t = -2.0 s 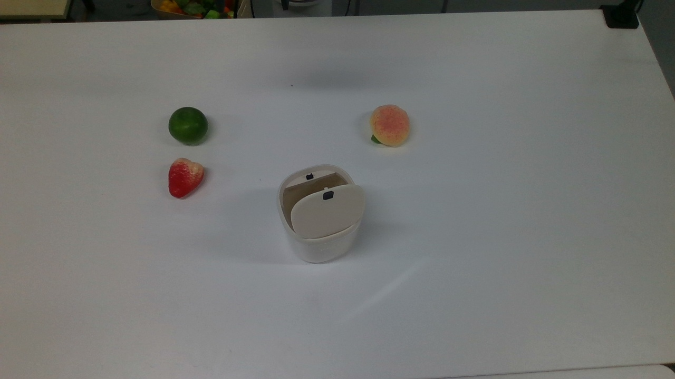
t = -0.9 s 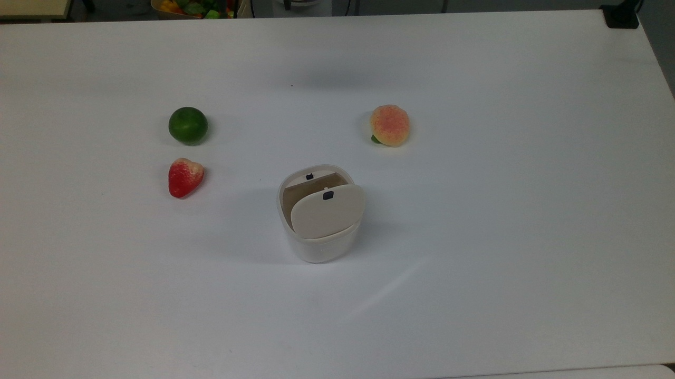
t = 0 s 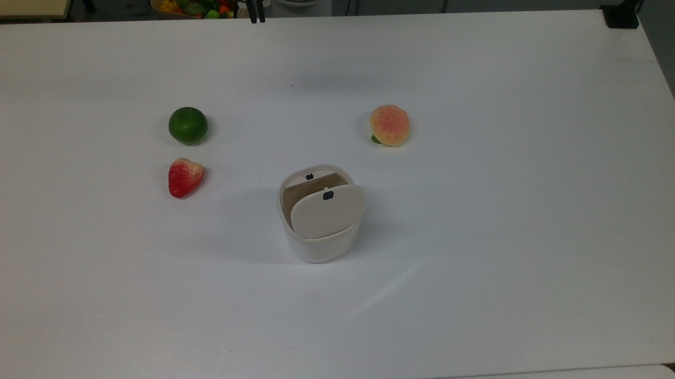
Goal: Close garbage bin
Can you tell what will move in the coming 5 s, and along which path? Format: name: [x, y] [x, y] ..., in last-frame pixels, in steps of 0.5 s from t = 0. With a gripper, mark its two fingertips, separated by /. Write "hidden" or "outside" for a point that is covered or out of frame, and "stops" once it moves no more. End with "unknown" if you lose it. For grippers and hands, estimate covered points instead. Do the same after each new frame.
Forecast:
white bin lid: [328, 212] [328, 212] [328, 212] [328, 212] [328, 212] [328, 212] [328, 212] [328, 211] [326, 206] [323, 200] [321, 199]
gripper: [257, 23]/[263, 23] [258, 44]/[259, 44] [261, 69]/[262, 69] [275, 123]/[275, 123] [298, 160]/[299, 160] [314, 189]/[315, 189] [317, 205]/[318, 205] [323, 209]/[324, 209] [317, 205]/[318, 205] [320, 185]/[320, 185] [319, 175]/[319, 175]

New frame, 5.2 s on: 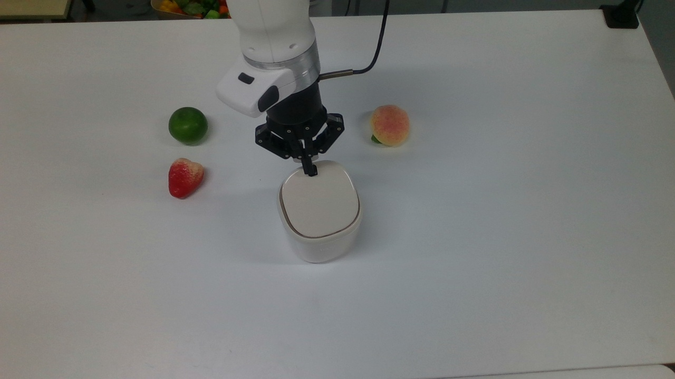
gripper: [311, 172]/[312, 172] [305, 172]/[306, 172] [309, 174]/[310, 174] [314, 175]/[314, 175] [315, 177]/[315, 177] [315, 177]/[316, 177] [315, 178]/[316, 178] [316, 179]/[316, 179] [314, 177]/[314, 177] [303, 156]/[303, 156] [266, 90]/[300, 87]

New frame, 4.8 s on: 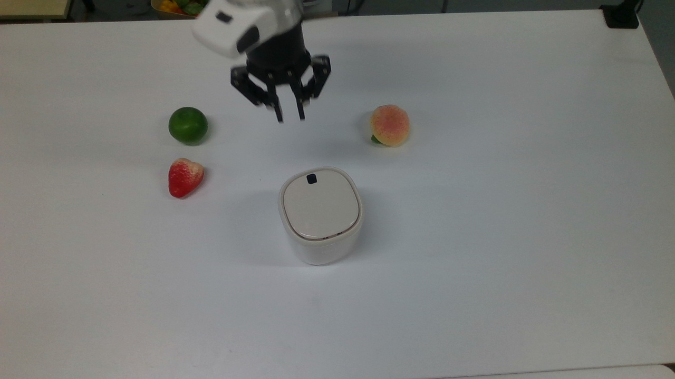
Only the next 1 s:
gripper: [281, 116]/[301, 114] [244, 30]/[304, 26] outside

